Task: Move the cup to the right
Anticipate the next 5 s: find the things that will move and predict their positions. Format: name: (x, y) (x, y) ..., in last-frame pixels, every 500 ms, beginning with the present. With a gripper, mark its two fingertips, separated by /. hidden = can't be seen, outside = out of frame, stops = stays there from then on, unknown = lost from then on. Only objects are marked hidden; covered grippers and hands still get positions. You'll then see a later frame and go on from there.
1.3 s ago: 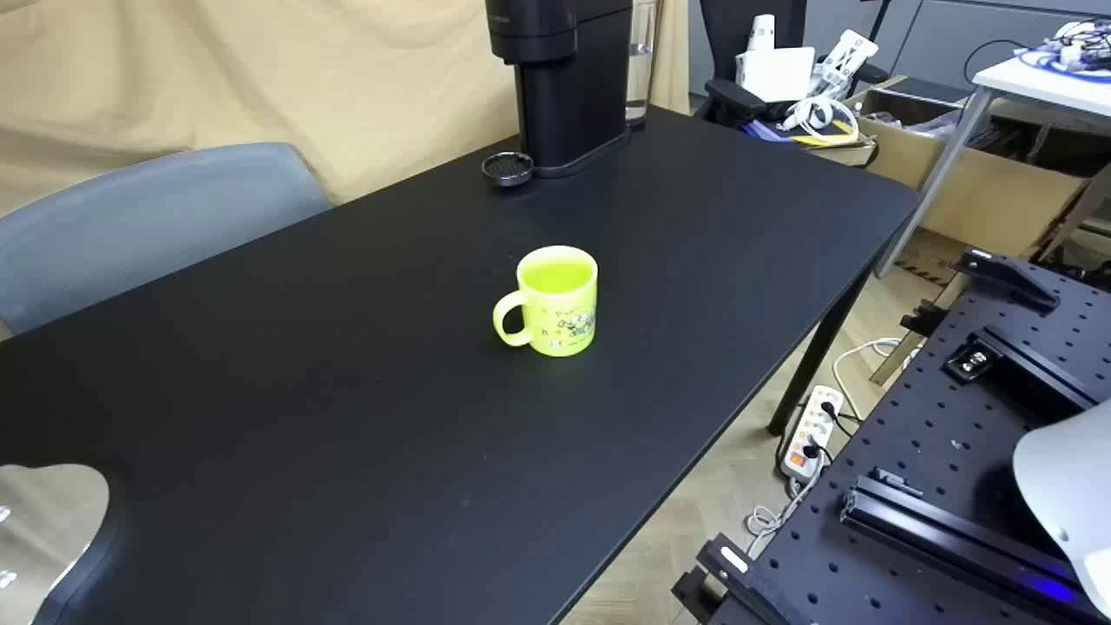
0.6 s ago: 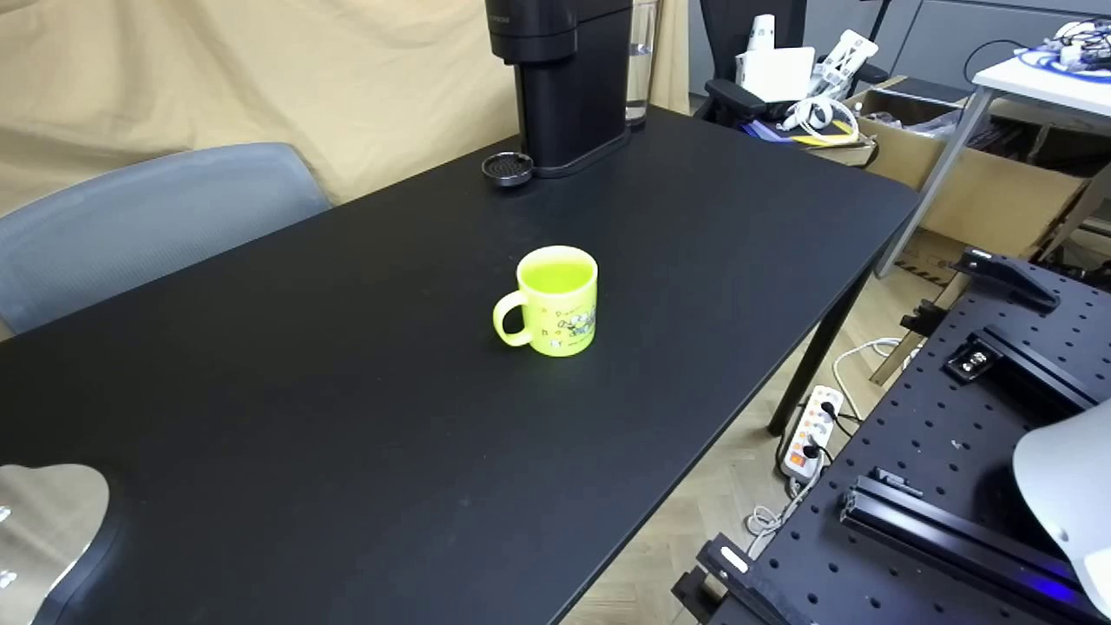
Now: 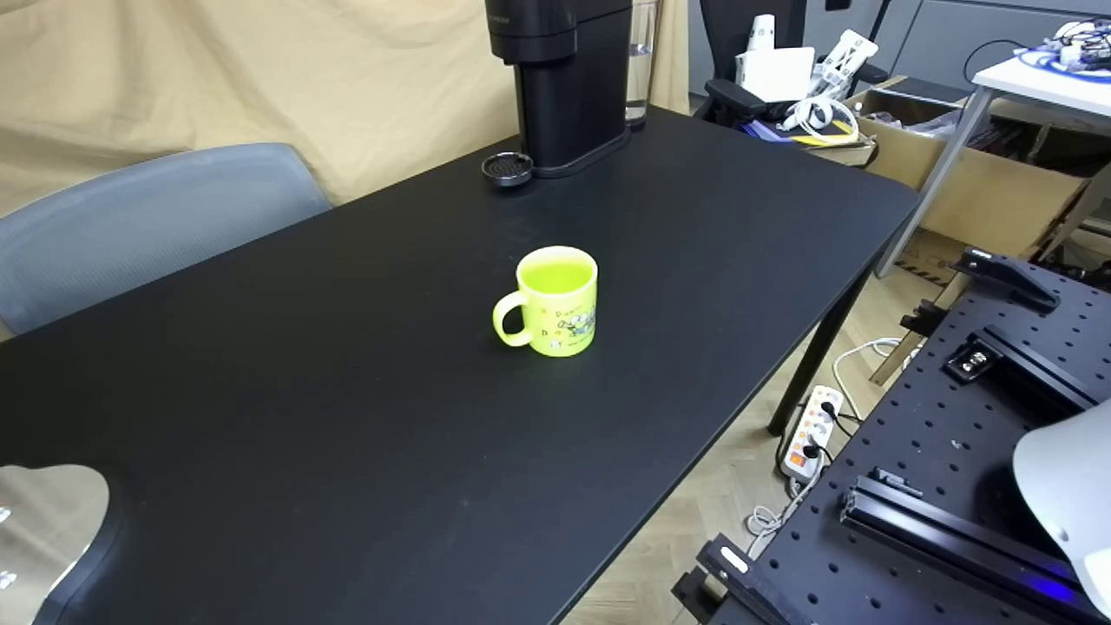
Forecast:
lime green mug: (549, 302) (549, 302) (549, 302) (549, 302) (549, 302) (549, 302) (544, 297) (538, 290) (531, 283) (518, 199) (553, 161)
black robot gripper: (837, 9)/(828, 0) (693, 109)/(692, 71) (632, 173)/(639, 129) (608, 198)/(625, 155) (571, 244)/(604, 200) (552, 269)/(591, 229) (552, 268)/(582, 239) (555, 261)/(572, 244) (557, 254)/(562, 248) (546, 172)/(551, 167) (581, 135)/(586, 132)

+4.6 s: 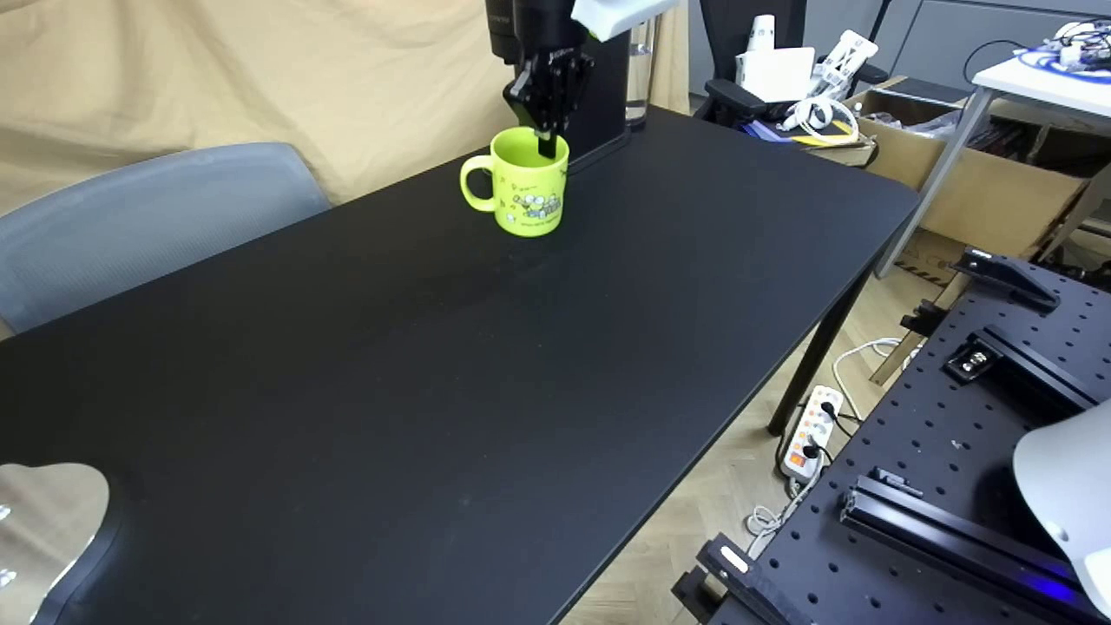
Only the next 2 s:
lime green mug: (519, 182) (561, 159) (591, 172) (612, 191) (616, 197)
black robot gripper: (547, 156)/(552, 151) (589, 133)/(594, 129) (616, 147)/(621, 144) (634, 169)/(639, 165) (632, 173)/(650, 162)

